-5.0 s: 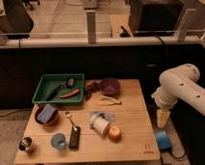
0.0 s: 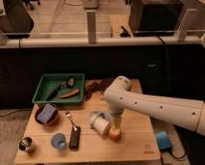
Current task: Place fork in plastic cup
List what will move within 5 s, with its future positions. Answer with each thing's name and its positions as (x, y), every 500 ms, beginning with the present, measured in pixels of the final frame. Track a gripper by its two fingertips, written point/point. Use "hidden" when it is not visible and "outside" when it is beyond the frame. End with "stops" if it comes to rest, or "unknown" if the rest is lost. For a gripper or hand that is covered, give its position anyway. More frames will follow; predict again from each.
robot's right gripper: (116, 126)/(108, 105) (112, 126)/(104, 106) (101, 121)/(86, 105) (93, 118)/(71, 113) (83, 118)/(59, 124) (75, 120)/(52, 127) (75, 114)/(53, 121) (73, 115)/(58, 120) (68, 118)/(65, 119) (72, 118)/(63, 121) (78, 114)/(56, 121)

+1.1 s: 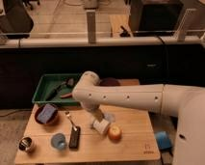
robot's right gripper: (99, 120)/(82, 106) (91, 118)/(68, 116) (82, 119)/(58, 124) (75, 120)/(52, 127) (74, 113)/(54, 119) (73, 116)/(59, 120) (69, 118)/(66, 119) (74, 117)/(62, 121) (78, 113)/(56, 121) (78, 113)/(57, 121) (76, 115)/(58, 122)

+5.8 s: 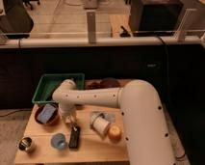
metal fork: (71, 121) (71, 122) (71, 122) (70, 121) (70, 120) (70, 118) (70, 116) (68, 116) (64, 120) (60, 125) (59, 129)
robot's right gripper: (73, 119)/(60, 124) (73, 118)/(60, 124) (72, 117)/(59, 123) (69, 117)/(63, 120) (68, 117)/(66, 118) (69, 112)/(67, 113) (69, 111)/(68, 111) (68, 110)/(67, 111) (63, 113)/(62, 113) (59, 117)/(57, 118) (58, 122)/(57, 123)

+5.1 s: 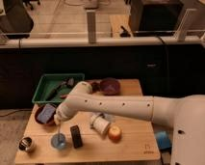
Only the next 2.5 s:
metal fork: (59, 130) (59, 133) (58, 135) (58, 136) stops
robot's right gripper: (57, 123)/(56, 124) (57, 126)/(55, 127) (61, 125)/(49, 136) (65, 123)/(46, 139) (66, 122)/(48, 138) (71, 121)/(52, 134)

